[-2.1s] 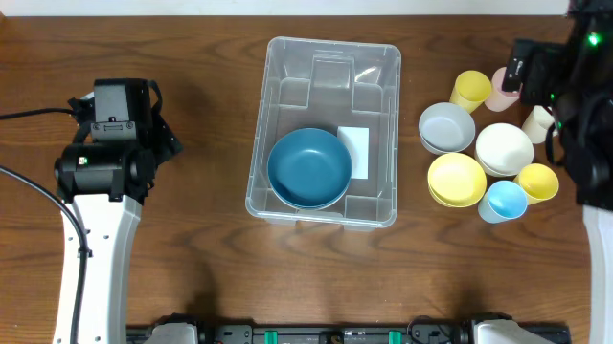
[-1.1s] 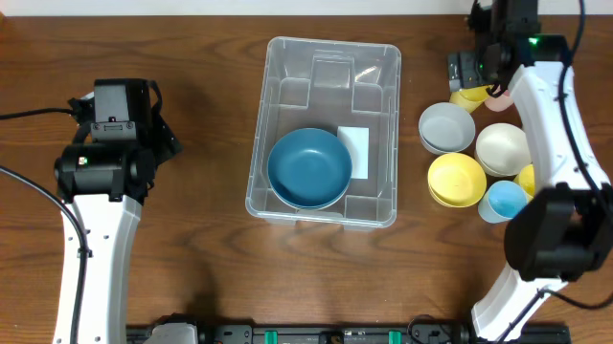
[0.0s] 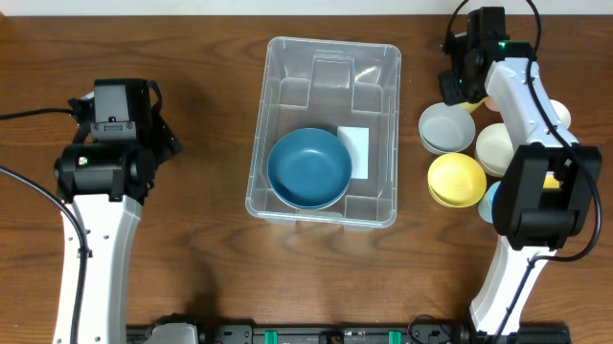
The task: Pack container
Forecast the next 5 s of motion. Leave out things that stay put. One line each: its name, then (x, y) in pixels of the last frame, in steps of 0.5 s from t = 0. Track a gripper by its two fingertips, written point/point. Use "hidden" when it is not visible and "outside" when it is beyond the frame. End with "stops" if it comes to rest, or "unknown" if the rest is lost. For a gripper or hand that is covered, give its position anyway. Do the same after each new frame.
yellow cup: (469, 92) (469, 92) (470, 91) hidden hidden hidden hidden hidden hidden (336, 100) (336, 100)
robot's right gripper: (448, 94)/(466, 90) (451, 96)/(467, 92) (459, 94)/(459, 94) (456, 80)/(456, 80) (389, 27)/(389, 27) (335, 79)/(335, 79) (326, 89)/(326, 89) (325, 96)/(325, 96) (325, 98)/(325, 98) (325, 100)/(327, 99) (319, 108)/(342, 100)

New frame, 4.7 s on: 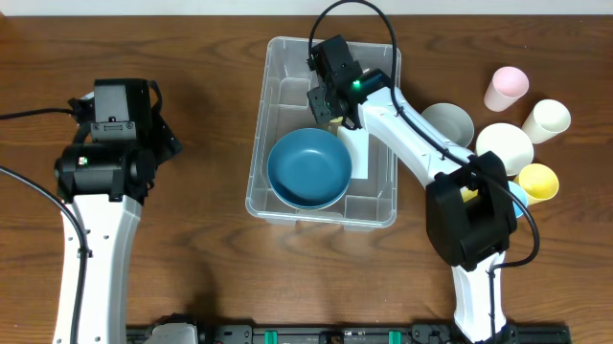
robot's right gripper: (321, 103)/(335, 98) (321, 99)/(349, 89) (423, 43)/(464, 42) (521, 83)/(562, 95) (495, 98)/(532, 103) (494, 86)/(532, 90) (472, 80)/(508, 70) (472, 93)/(505, 83) (478, 101)/(507, 93) (492, 97)/(492, 97) (488, 84)/(488, 84)

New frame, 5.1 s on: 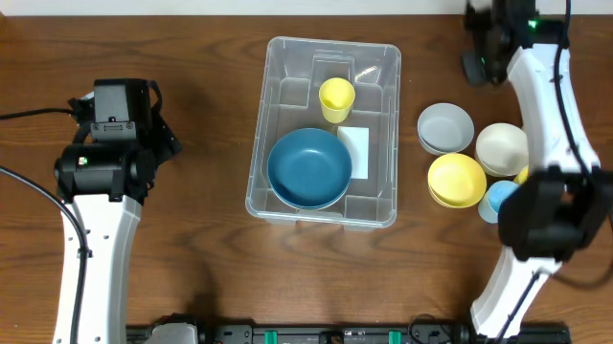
robot's right gripper: (479, 63)/(479, 63) (356, 60)/(356, 60) (331, 89)/(331, 89) (323, 90)/(323, 90) (324, 98)/(324, 98) (319, 115)/(333, 102) (318, 111)/(334, 97) (325, 107)/(341, 92) (328, 107)/(338, 98) (330, 104)/(333, 101) (345, 98)/(346, 97)

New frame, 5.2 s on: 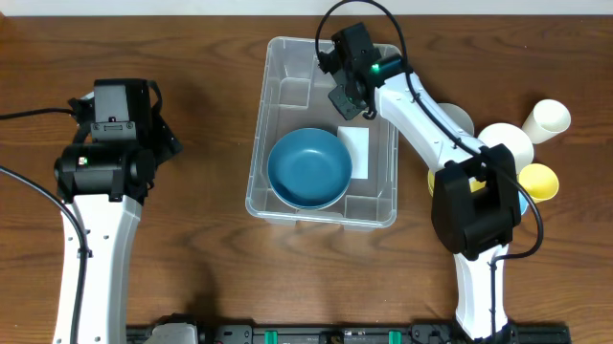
cream cup: (546, 121) (546, 121) (546, 121) (546, 121) (546, 121) (546, 121) (546, 121) (498, 99) (434, 68) (371, 36) (369, 47)
robot's right gripper: (351, 97)/(351, 96) (342, 106)/(366, 89) (350, 86)/(379, 67) (503, 51)/(549, 53) (592, 93)/outside (559, 106)/(594, 127) (551, 125)/(566, 134) (557, 131)/(557, 131) (555, 66)/(555, 66) (391, 31)/(392, 31) (381, 51)/(381, 51)

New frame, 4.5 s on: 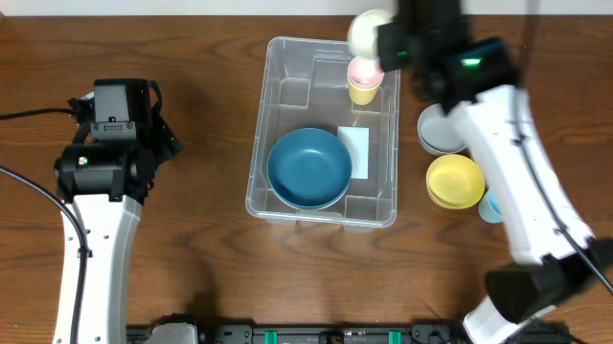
cream cup: (371, 36) (369, 47) (368, 58) (366, 63) (366, 63) (366, 67) stops
grey bowl: (445, 129) (445, 129) (445, 129) (445, 129) (445, 129) (445, 129) (445, 129) (445, 129) (445, 129) (447, 124) (449, 112)
robot's right gripper: (391, 31)/(392, 31) (381, 51)/(381, 51) (391, 54)/(392, 54) (389, 56)/(391, 55) (388, 50)/(388, 50) (364, 52)/(406, 46) (431, 71)/(484, 71) (450, 96)/(501, 101) (452, 103)/(497, 105) (445, 117)/(482, 118) (460, 119)/(461, 119)

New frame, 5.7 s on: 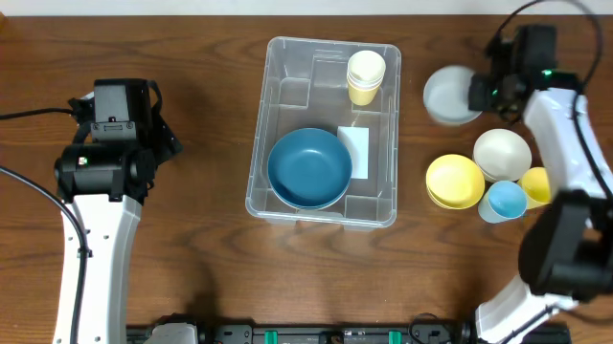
grey bowl: (453, 96) (407, 71) (322, 80) (303, 93) (308, 98) (312, 99) (317, 100) stops
robot's right gripper: (481, 93)/(481, 93) (440, 57)/(440, 57) (336, 66)/(336, 66) (328, 81)/(329, 80) (327, 87)/(340, 82) (324, 87)/(348, 79) (420, 111)/(455, 110) (432, 156)/(481, 168) (424, 168)/(470, 181) (420, 179)/(459, 191) (427, 180)/(447, 186)

